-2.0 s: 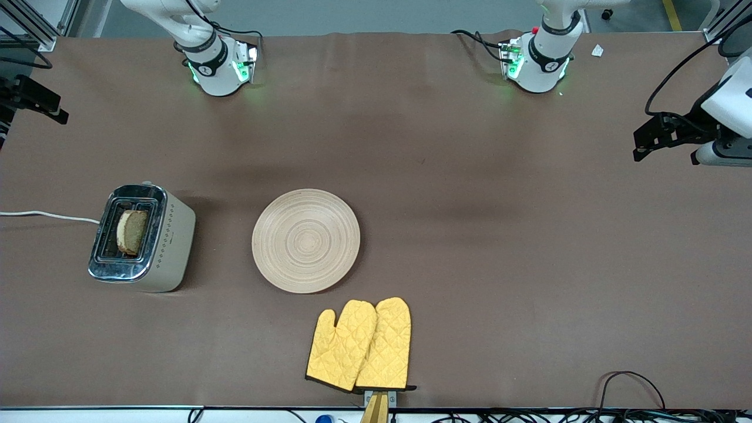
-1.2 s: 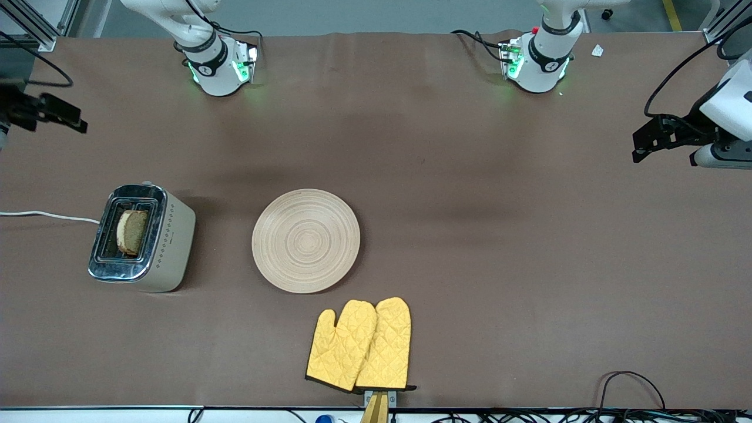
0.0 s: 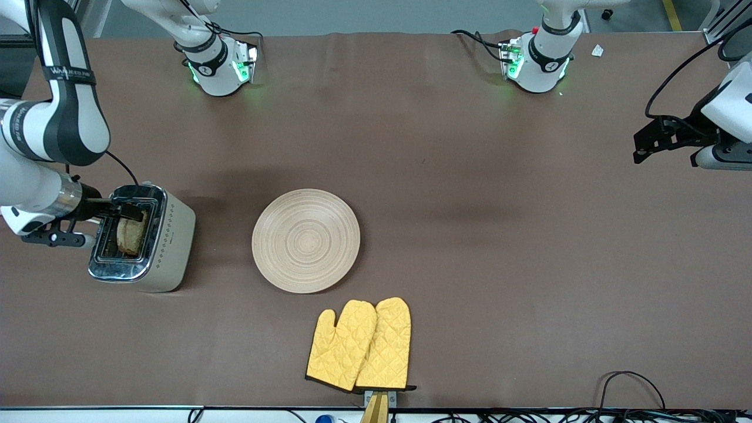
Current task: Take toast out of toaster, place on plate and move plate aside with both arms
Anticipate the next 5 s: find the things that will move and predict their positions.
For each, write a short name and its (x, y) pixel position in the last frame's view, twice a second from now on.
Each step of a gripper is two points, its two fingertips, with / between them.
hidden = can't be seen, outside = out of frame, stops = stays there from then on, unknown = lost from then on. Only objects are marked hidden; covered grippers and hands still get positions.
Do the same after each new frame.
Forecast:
slice of toast: (132, 231) (132, 231) (133, 231) (154, 226) (209, 215) (276, 224) (308, 235) (301, 237) (288, 237) stops
robot's left gripper: (637, 159)/(689, 162) (641, 160)/(693, 162) (641, 161)/(693, 163) (641, 161)/(693, 163) (641, 161)/(693, 163) (641, 161)/(693, 163) (641, 161)/(693, 163) (641, 161)/(693, 163) (641, 161)/(693, 163) (636, 170)/(686, 172) (555, 176)/(593, 184)
robot's right gripper: (104, 215)/(139, 218) (124, 222)/(141, 223) (129, 223)/(132, 223) (127, 215)/(130, 215) (188, 202)/(191, 202) (269, 212)/(272, 212) (301, 226)/(303, 226) (278, 232)/(280, 233) (267, 228)/(271, 229) (248, 220)/(270, 225) (192, 218)/(223, 219)

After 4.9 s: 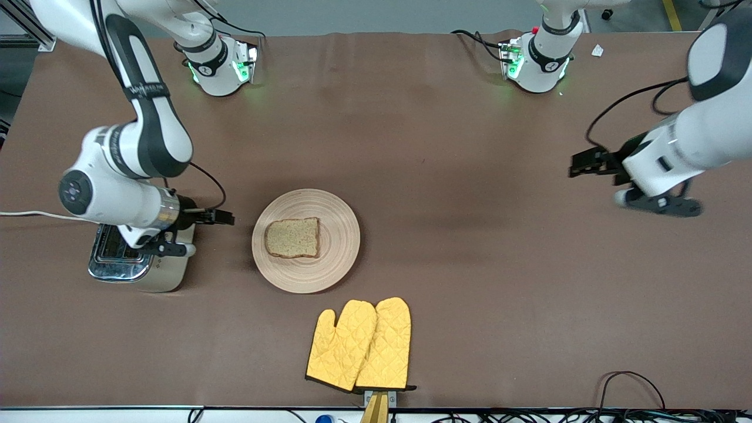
slice of toast: (293, 237) (293, 237) (293, 237) (293, 237) (293, 237) (293, 237) (293, 237) (295, 244) (319, 253) (399, 253) (477, 252)
round wooden plate: (305, 241) (305, 241) (305, 241) (305, 241) (305, 241) (305, 241) (305, 241) (309, 248) (333, 256) (414, 257) (494, 257)
robot's left gripper: (573, 173)/(614, 180) (491, 203)/(519, 206) (426, 232)/(447, 231) (375, 229)/(394, 230) (356, 223)/(374, 223) (345, 227)/(362, 226) (342, 228)/(353, 227) (344, 228)/(346, 229) (363, 246)/(365, 246) (436, 248)/(437, 249) (540, 249)/(541, 249)
robot's right gripper: (202, 220)/(232, 221) (131, 200)/(168, 200) (57, 160)/(102, 160) (12, 146)/(64, 148) (3, 143)/(55, 147) (34, 147)/(86, 146) (29, 146)/(81, 146) (8, 144)/(59, 146) (5, 143)/(56, 146) (6, 142)/(57, 145) (10, 139)/(60, 142)

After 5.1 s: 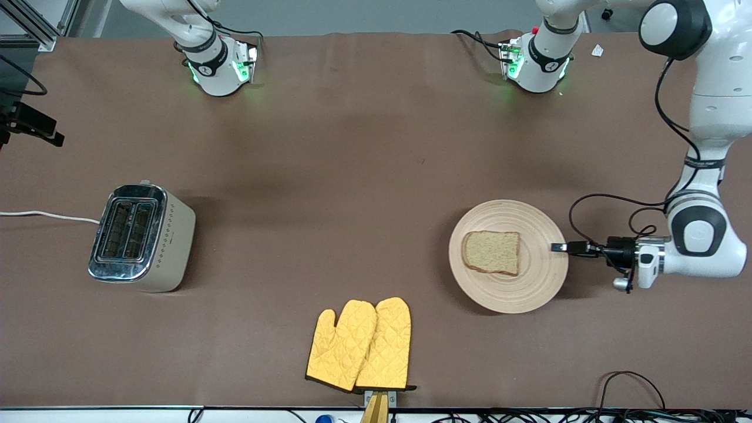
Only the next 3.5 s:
slice of toast: (491, 251) (522, 249) stops
round wooden plate: (509, 256) (539, 253) stops
robot's left gripper: (553, 248)/(553, 248) (581, 244)/(582, 244) (579, 240)/(580, 242) (618, 240)/(628, 249) (663, 234)/(691, 246) (641, 189)/(685, 195) (624, 153)/(673, 155) (622, 152)/(671, 155)

